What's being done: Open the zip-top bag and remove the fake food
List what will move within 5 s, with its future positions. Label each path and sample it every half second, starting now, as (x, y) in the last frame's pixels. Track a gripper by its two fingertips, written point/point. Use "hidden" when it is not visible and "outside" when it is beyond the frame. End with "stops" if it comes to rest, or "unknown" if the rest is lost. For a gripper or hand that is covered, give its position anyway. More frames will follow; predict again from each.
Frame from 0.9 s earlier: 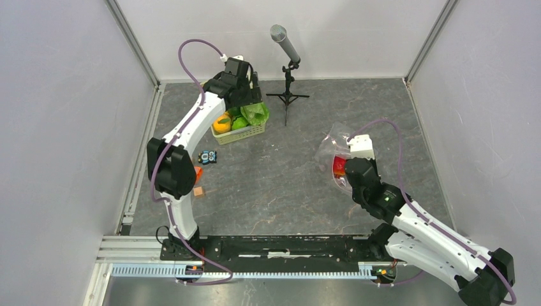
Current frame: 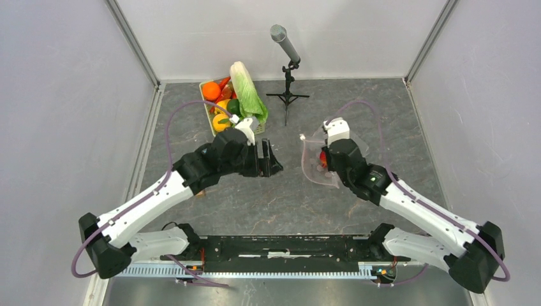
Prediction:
clear zip-top bag: (331, 157) (323, 161) (325, 161) (330, 160) (337, 176) (340, 183) (335, 186) stops
red fake apple: (329, 158) hidden hidden hidden hidden (330, 189) (331, 189) (331, 189) (330, 188) (324, 185) (315, 184)
robot's left gripper: (263, 167)/(282, 168) (294, 173)/(301, 173) (307, 171)/(314, 171) (305, 170)/(319, 172) (314, 167)/(327, 172) (316, 168)/(329, 175) (313, 175)/(325, 184) (313, 178)/(325, 187) (317, 179)/(329, 189) (319, 178)/(332, 188) (313, 179)/(326, 187)
robot's right gripper: (330, 151)/(330, 151) (309, 162)/(309, 162) (309, 161)/(309, 161) (310, 162)/(310, 162) (297, 173)/(297, 173) (304, 170)/(304, 170) (316, 171)/(322, 169) (336, 165)/(340, 165) (341, 186)/(342, 186) (333, 192)/(333, 192) (337, 191)/(337, 191)

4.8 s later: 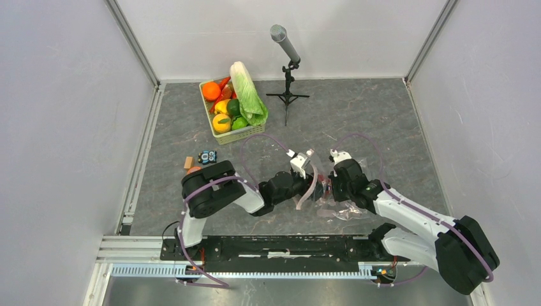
red fake apple: (320, 184) (304, 182) (264, 166) (230, 139) (216, 109) (216, 106) stops
robot's left gripper: (317, 179)/(329, 186) (301, 178)/(315, 186) (254, 161)/(271, 165) (217, 132)/(235, 130) (207, 112)/(222, 106) (210, 105)/(224, 99) (208, 109)/(227, 101) (204, 106)/(223, 98) (194, 116)/(215, 107) (158, 148)/(183, 137) (149, 171)/(175, 158)
robot's right gripper: (334, 192)/(334, 192) (339, 189)/(339, 189) (341, 190)/(342, 189) (347, 161)/(363, 159) (363, 155)/(391, 156) (366, 156)/(395, 158) (366, 157)/(394, 158) (366, 156)/(395, 158) (370, 156)/(398, 158) (379, 155)/(408, 161) (383, 155)/(411, 163)

